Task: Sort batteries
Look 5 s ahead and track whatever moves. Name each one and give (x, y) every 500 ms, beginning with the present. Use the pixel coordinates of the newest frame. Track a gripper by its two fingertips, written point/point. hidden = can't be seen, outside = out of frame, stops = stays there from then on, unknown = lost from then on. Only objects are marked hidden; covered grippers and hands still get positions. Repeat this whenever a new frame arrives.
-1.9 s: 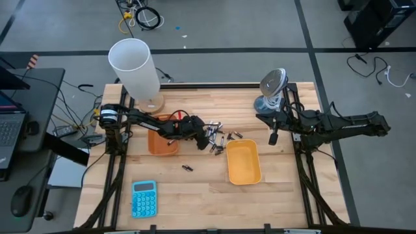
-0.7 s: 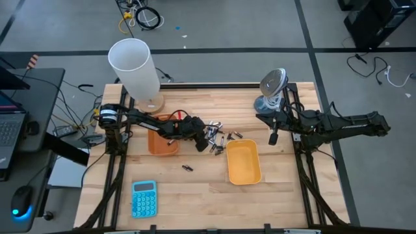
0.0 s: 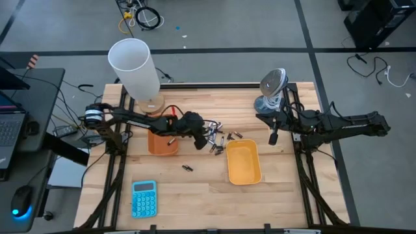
silver cylindrical battery: (205, 131) (194, 129) (179, 132) (173, 131) (172, 126) (171, 123) (166, 126) stops
robot's left gripper: (206, 130)/(207, 131) (198, 127)/(199, 129) (181, 132)/(181, 134) (173, 130)/(173, 132) (172, 123)/(172, 125) (171, 121)/(171, 123) (166, 128)/(167, 130) (161, 129)/(162, 130) (162, 129)/(163, 130) (167, 133)/(168, 134) (169, 129)/(170, 130)
robot's right gripper: (256, 116)/(256, 116) (256, 116)/(256, 116) (256, 116)/(256, 116) (256, 116)/(256, 116) (257, 110)/(257, 110) (257, 107)/(257, 107) (258, 100)/(258, 100) (260, 95)/(260, 95) stops

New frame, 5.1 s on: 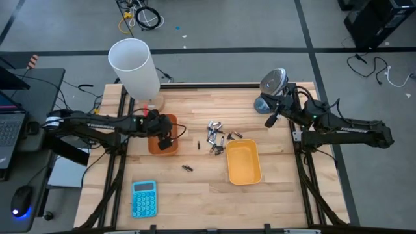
robot's right gripper: (261, 94)/(261, 94) (260, 95)/(261, 95) (260, 96)/(260, 96) (261, 93)/(261, 93) (263, 90)/(263, 90) (264, 88)/(264, 88) (263, 89)/(263, 89) (264, 88)/(264, 88) (271, 76)/(271, 76) (267, 75)/(267, 75) (263, 74)/(263, 74)

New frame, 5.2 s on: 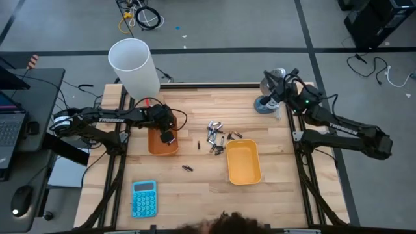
robot's left gripper: (170, 124)/(170, 125) (169, 123)/(170, 124) (169, 122)/(170, 125) (168, 121)/(170, 124) (169, 120)/(171, 124) (172, 112)/(174, 116) (181, 105)/(183, 109) (185, 116)/(186, 120) (188, 128)/(188, 132) (191, 140)/(191, 144) (199, 129)/(200, 133)
robot's right gripper: (264, 71)/(264, 71) (265, 63)/(265, 63) (265, 60)/(265, 60) (266, 60)/(266, 59) (266, 59)/(266, 59) (256, 68)/(256, 68) (245, 87)/(245, 87) (240, 102)/(240, 102) (236, 118)/(236, 118) (235, 131)/(235, 131) (235, 122)/(235, 122)

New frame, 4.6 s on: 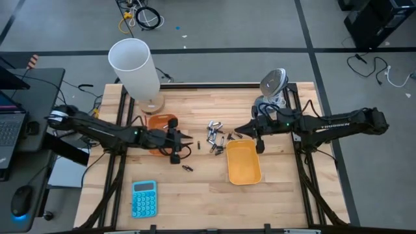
robot's left gripper: (193, 138)/(193, 142) (199, 126)/(201, 130) (205, 118)/(206, 122) (210, 124)/(211, 128) (209, 121)/(211, 124) (209, 121)/(211, 124) (208, 123)/(210, 126) (208, 122)/(210, 126) (209, 122)/(211, 126) (214, 119)/(216, 123) (209, 122)/(211, 126)
robot's right gripper: (235, 130)/(235, 130) (236, 122)/(236, 122) (240, 115)/(240, 115) (244, 113)/(244, 113) stops

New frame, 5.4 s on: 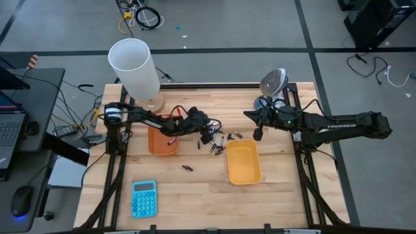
silver cylindrical battery: (211, 124) (211, 124) (211, 124) (211, 124) (211, 124) hidden hidden hidden (173, 127) (165, 132) (162, 133)
robot's left gripper: (210, 121)/(213, 124) (208, 123)/(210, 126) (208, 124)/(209, 126) (209, 124)/(209, 125) (210, 123)/(211, 124) (204, 124)/(205, 125) (173, 138)/(173, 139) (173, 134)/(173, 135) (171, 127)/(171, 128) (160, 131)/(161, 131) (160, 133)/(162, 135)

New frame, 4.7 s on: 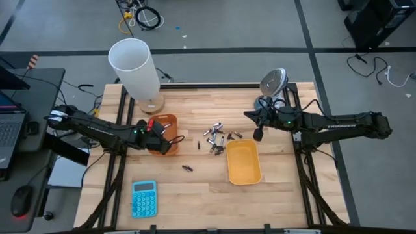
robot's left gripper: (161, 133)/(162, 134) (160, 133)/(162, 135) (159, 133)/(162, 135) (163, 131)/(166, 134) (188, 118)/(190, 122) (205, 118)/(206, 122) (210, 128)/(211, 132) (207, 130)/(208, 133) stops

